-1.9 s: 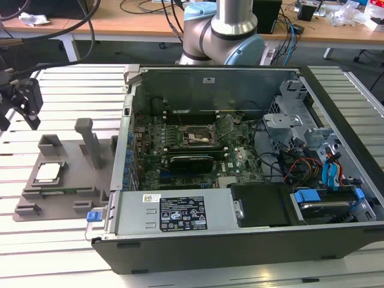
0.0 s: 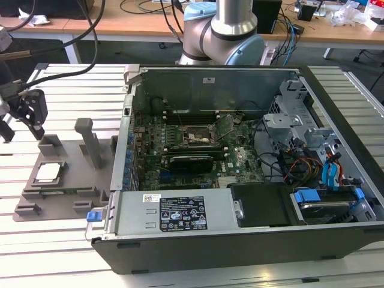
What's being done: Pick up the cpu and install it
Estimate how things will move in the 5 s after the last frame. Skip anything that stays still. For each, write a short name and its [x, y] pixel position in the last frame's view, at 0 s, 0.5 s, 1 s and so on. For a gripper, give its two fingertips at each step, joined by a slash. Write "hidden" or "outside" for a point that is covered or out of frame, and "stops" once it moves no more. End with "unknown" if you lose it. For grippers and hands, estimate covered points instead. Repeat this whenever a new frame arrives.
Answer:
gripper: [41, 138]/[14, 140] [42, 139]/[16, 141] [43, 141]/[17, 142] [44, 142]/[17, 143] [44, 143]/[18, 144] [45, 144]/[19, 145] [46, 145]/[19, 146] [46, 146]/[20, 147] [47, 146]/[21, 148] stops

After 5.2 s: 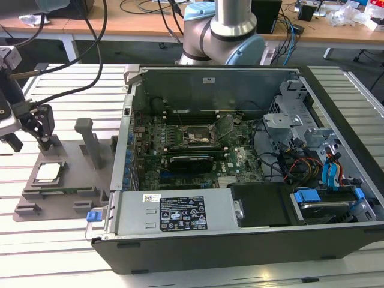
gripper: [48, 149]/[23, 150] [49, 150]/[24, 151] [50, 151]/[24, 152] [50, 152]/[25, 153] [51, 153]/[26, 155] [52, 155]/[27, 157] [52, 159]/[28, 161] [55, 160]/[30, 162] stops

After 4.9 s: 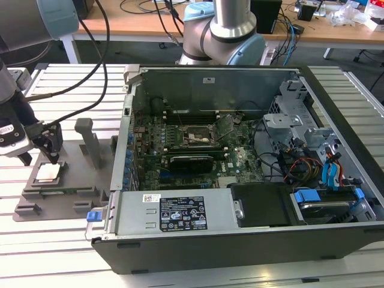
gripper: [56, 162]/[32, 164] [57, 163]/[33, 165] [57, 164]/[33, 165] [58, 165]/[34, 166] [58, 166]/[35, 167] [59, 168]/[36, 169] [62, 170]/[38, 172] [62, 172]/[39, 174] stops

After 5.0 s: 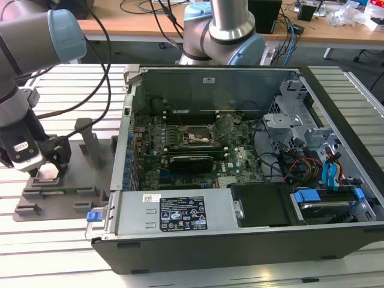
silver square CPU: [48, 172] [48, 172] [48, 172] [48, 172] [47, 171] [47, 169] [46, 168] [46, 167] [45, 166] [41, 161] [38, 157]
gripper: [65, 172]/[38, 175] [65, 173]/[39, 176] [63, 174]/[42, 176] [63, 174]/[42, 176] [63, 174]/[42, 176] [63, 174]/[42, 176] [61, 172]/[40, 174] [60, 170]/[39, 172] [60, 170]/[38, 171] [56, 163]/[33, 165] [54, 160]/[31, 162]

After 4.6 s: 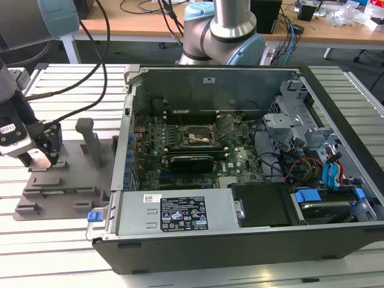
silver square CPU: [40, 160] [38, 156] [35, 153] [33, 151] [31, 148] [29, 145] [26, 141] [22, 137] [19, 133] [15, 128] [12, 123]
gripper: [55, 163]/[33, 164] [53, 159]/[30, 161] [51, 157]/[28, 159] [50, 155]/[26, 156] [48, 151]/[24, 153] [46, 149]/[21, 151] [44, 146]/[19, 148] [40, 141]/[15, 143] [38, 138]/[12, 140] [35, 133]/[8, 135] [32, 129]/[5, 131]

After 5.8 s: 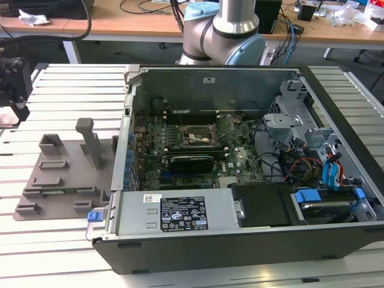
silver square CPU: [6, 115] [4, 110] [2, 106] [1, 102] [1, 99] [0, 97] hidden hidden hidden hidden hidden
gripper: [26, 120]/outside [22, 115]/outside [20, 111]/outside [17, 107]/outside [14, 104]/outside [12, 99]/outside [9, 95]/outside [6, 91]/outside [3, 86]/outside outside outside

